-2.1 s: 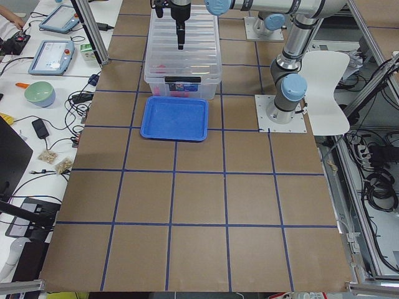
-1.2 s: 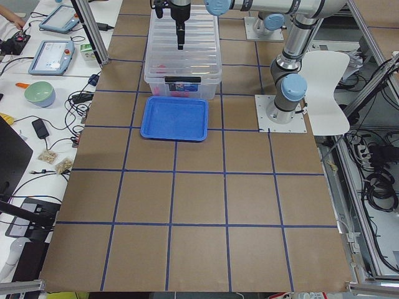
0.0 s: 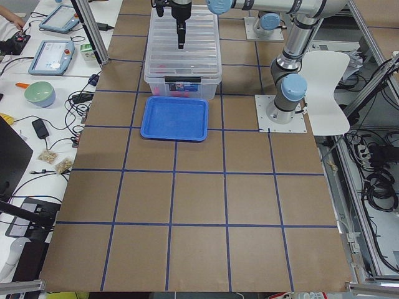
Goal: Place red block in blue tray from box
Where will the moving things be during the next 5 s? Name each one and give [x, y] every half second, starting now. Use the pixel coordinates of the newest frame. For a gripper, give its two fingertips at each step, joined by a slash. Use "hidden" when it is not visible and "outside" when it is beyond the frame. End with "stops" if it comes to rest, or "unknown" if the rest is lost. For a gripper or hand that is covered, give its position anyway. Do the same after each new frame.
clear plastic box lid: [183, 39] [184, 32] [184, 26] [184, 20] [185, 17] stops
robot's left gripper: [181, 49]/[180, 36] [181, 49]/[180, 35] [181, 49]/[180, 36] [182, 48]/[182, 35] [185, 58]/[186, 44] [185, 71]/[187, 58] [183, 80]/[188, 68] [180, 83]/[185, 72] [179, 85]/[185, 74] stops
robot's right gripper: [183, 10]/[182, 2] [181, 6]/outside outside outside outside outside outside outside outside outside outside

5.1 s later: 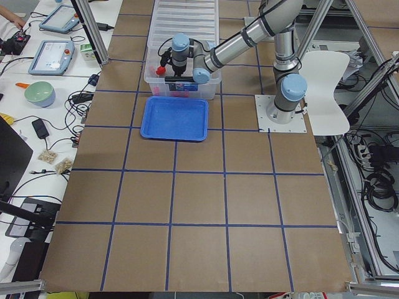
clear plastic box lid: [185, 17] [185, 17] [185, 17] [185, 17] [185, 17] [185, 17] [185, 17] [185, 17] [185, 17] [184, 19] [184, 27]
red block: hidden hidden hidden hidden [183, 64] [182, 82] [180, 105] [179, 117] [178, 118] stops
robot's left gripper: [177, 86]/[182, 74] [176, 87]/[180, 76] [176, 84]/[178, 79] [174, 77]/[176, 72] [179, 68]/[181, 63] [179, 84]/[179, 78] [176, 112]/[176, 107] [176, 121]/[176, 115] [172, 116]/[173, 101] [176, 85]/[178, 69] [183, 59]/[186, 47]

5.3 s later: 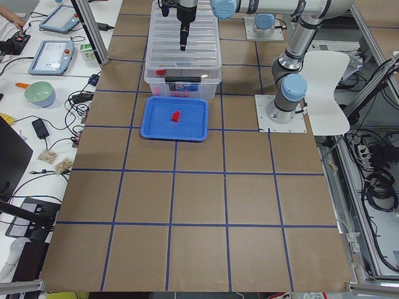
clear plastic box lid: [184, 33] [184, 36] [183, 40] stops
robot's left gripper: [183, 51]/[185, 39] [178, 43]/[179, 31] [178, 47]/[179, 34] [181, 48]/[182, 36] stops
robot's right gripper: [186, 2]/outside [185, 7]/[183, 0] [183, 3]/outside outside outside outside stops

